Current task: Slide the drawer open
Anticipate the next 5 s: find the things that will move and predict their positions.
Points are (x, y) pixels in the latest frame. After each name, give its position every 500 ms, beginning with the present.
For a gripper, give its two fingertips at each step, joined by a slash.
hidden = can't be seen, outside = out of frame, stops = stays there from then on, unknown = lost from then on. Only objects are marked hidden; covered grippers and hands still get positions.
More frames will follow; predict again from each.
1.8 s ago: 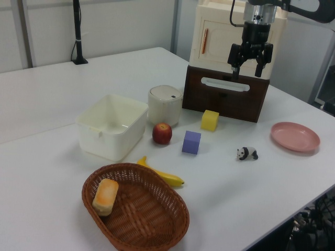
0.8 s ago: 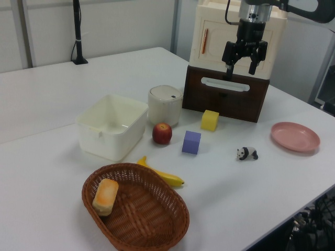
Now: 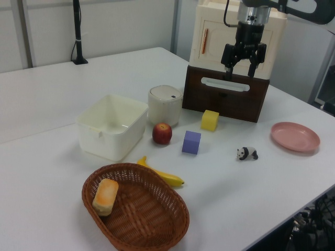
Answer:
gripper: (250, 76)/(229, 79) (249, 79)/(228, 81) (248, 79)/(228, 82) (248, 79)/(227, 82) (241, 73)/(229, 80) (238, 74)/(231, 85) (234, 75)/(227, 87) (233, 77)/(225, 89) (231, 76)/(223, 88) (228, 78)/(220, 90) (228, 82)/(221, 95)

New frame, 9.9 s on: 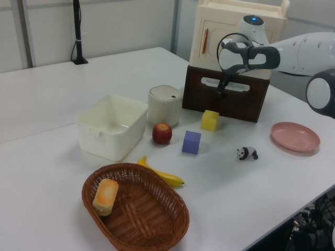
gripper: (224, 85)/(219, 94) (223, 85)/(219, 94) (223, 87)/(219, 92) (222, 87)/(220, 91) (222, 88)/(221, 90) (222, 88)/(221, 90) (221, 88)/(220, 90) (221, 88)/(220, 90) (220, 88)/(220, 90) (220, 90)/(219, 92) (219, 91)/(218, 93)

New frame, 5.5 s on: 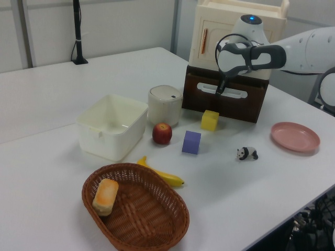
gripper: (218, 93)/(217, 95) (217, 96)/(216, 98) (217, 96)/(216, 98) (216, 97)/(215, 99) (215, 98)/(215, 100) (215, 100)/(214, 102) (214, 102)/(214, 103) (214, 102)/(214, 104) (213, 98)/(210, 105) (218, 94)/(212, 106) (235, 87)/(222, 95)

